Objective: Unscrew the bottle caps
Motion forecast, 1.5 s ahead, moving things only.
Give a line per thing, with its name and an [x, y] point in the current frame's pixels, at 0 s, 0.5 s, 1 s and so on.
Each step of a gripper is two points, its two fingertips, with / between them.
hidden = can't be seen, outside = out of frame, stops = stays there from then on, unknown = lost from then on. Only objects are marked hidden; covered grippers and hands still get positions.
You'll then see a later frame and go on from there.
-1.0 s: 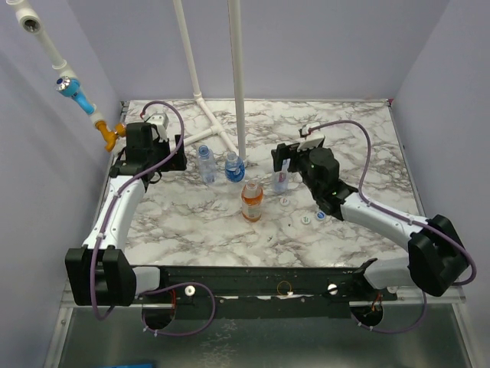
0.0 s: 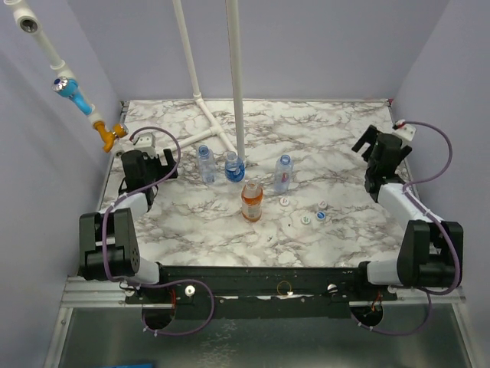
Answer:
robot's left gripper: [151, 165]/[175, 163] [157, 171]/[180, 169] [159, 176]/[182, 175] [159, 170]/[182, 169]
robot's right gripper: [363, 140]/[387, 153] [364, 162]/[387, 174] [358, 167]/[382, 178] [350, 168]/[375, 175]

